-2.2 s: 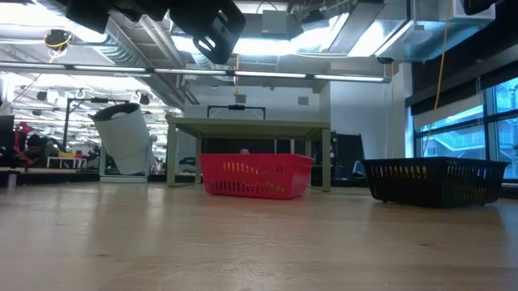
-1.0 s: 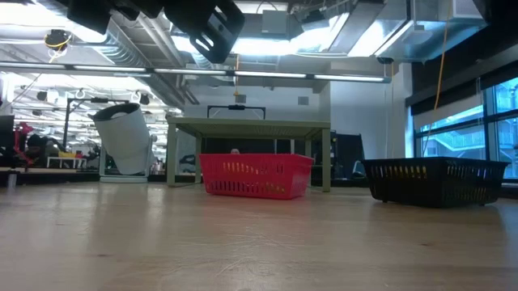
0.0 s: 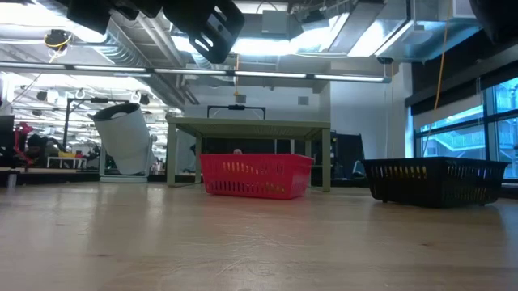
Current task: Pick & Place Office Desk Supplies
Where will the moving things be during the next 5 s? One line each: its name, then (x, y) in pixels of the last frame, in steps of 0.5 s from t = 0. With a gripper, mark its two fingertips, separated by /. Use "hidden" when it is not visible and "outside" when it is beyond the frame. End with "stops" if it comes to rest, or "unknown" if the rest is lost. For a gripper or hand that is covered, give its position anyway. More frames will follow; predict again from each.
green plastic basket: hidden hidden hidden hidden hidden hidden hidden hidden hidden (513, 99) (421, 56)
robot's right gripper: outside outside outside outside outside outside outside outside outside outside (436, 75)/(436, 75)

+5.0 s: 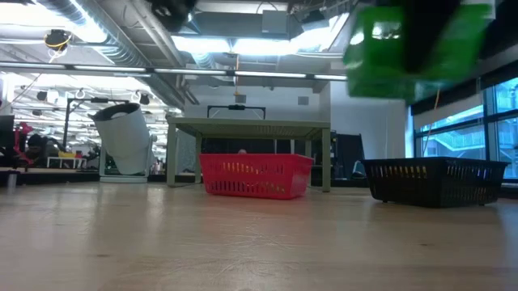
green plastic basket: (414, 53) (326, 62) (310, 82) (297, 99) (294, 106) (291, 104) (288, 103) stops
robot's right gripper: (424, 74)/(424, 74) (326, 70)/(326, 70) (292, 90)/(292, 90) (293, 111)/(293, 111) (291, 120)/(291, 120) (291, 120)/(291, 120) (286, 101)/(288, 102) (285, 97)/(287, 99) (290, 59)/(295, 63) (300, 24)/(306, 31) (370, 84)/(375, 83)

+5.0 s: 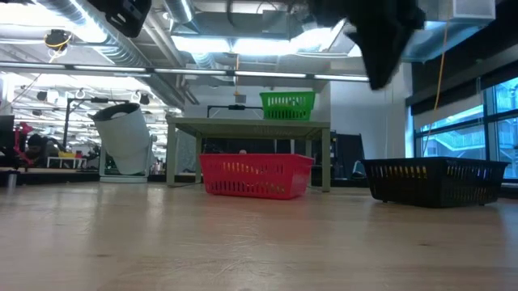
black plastic basket: (435, 182) (435, 182) (435, 182) (435, 182) (420, 181) (424, 165) (432, 126) (380, 49) (311, 34) (278, 41) (274, 44)
robot's right gripper: (370, 84)/(375, 83) (413, 137)/(420, 132) (414, 152)/(422, 147) (412, 181)/(420, 175) (407, 192)/(408, 192) (418, 193)/(418, 193) (436, 136)/(437, 136) (386, 38)/(386, 38) (312, 28)/(312, 28) (265, 45)/(265, 45) (254, 43)/(254, 43)

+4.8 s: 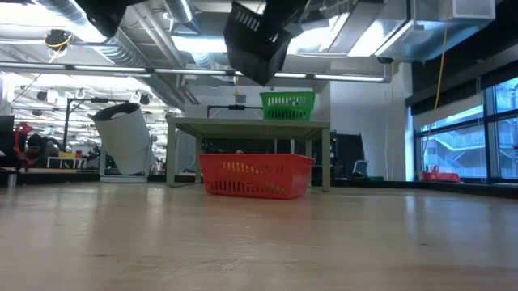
black plastic basket: (259, 44) (297, 43) (334, 42) (292, 86) (247, 116) (238, 145) (228, 174) (227, 179) stops
robot's left gripper: outside outside outside outside outside outside outside outside (171, 93)/(129, 65) (174, 109)/(128, 88) (193, 119)/(155, 104)
robot's right gripper: (257, 43)/(257, 43) (275, 24)/(275, 24) (347, 2)/(347, 2) (319, 64)/(319, 64) (262, 108)/(262, 108) (236, 113)/(244, 126) (237, 12)/(248, 44) outside outside outside outside

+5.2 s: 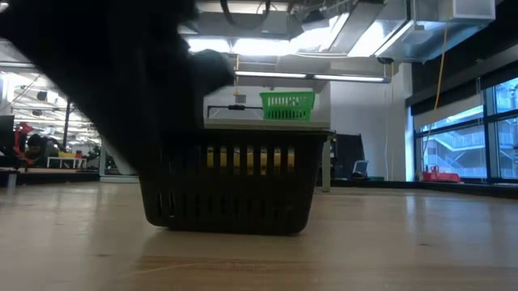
black plastic basket: (227, 179) (216, 133) (205, 87) (198, 50) (208, 52) (216, 77) (223, 101) (231, 103) (240, 104) stops
robot's left gripper: (186, 163)/(145, 158) (193, 205)/(175, 209) (155, 195)/(155, 195) (165, 61)/(164, 61) (199, 49)/(199, 49) (214, 91)/(214, 91) (222, 111)/(222, 111) (228, 113)/(228, 113) (239, 116)/(239, 116) (238, 115)/(238, 115) (238, 97)/(238, 95)

